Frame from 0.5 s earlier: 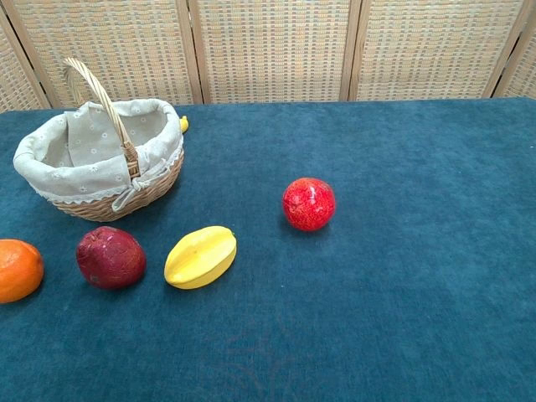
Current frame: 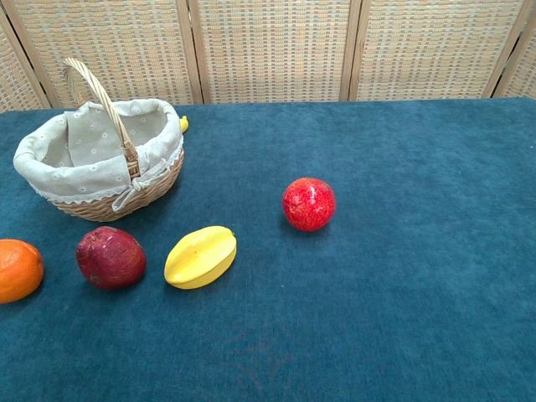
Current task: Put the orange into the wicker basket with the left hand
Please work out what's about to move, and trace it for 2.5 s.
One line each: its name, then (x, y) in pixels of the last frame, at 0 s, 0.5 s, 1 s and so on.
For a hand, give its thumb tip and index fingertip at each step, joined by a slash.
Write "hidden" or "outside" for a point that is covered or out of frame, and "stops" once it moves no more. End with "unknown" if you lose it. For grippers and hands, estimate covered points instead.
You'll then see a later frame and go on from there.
orange: (11, 271) (11, 271) (7, 262) (7, 158) (50, 119) (97, 167)
left robot hand: outside (0, 293)/(4, 203) (0, 286)/(22, 236) outside (19, 127)/(31, 55) (28, 139)/(41, 47)

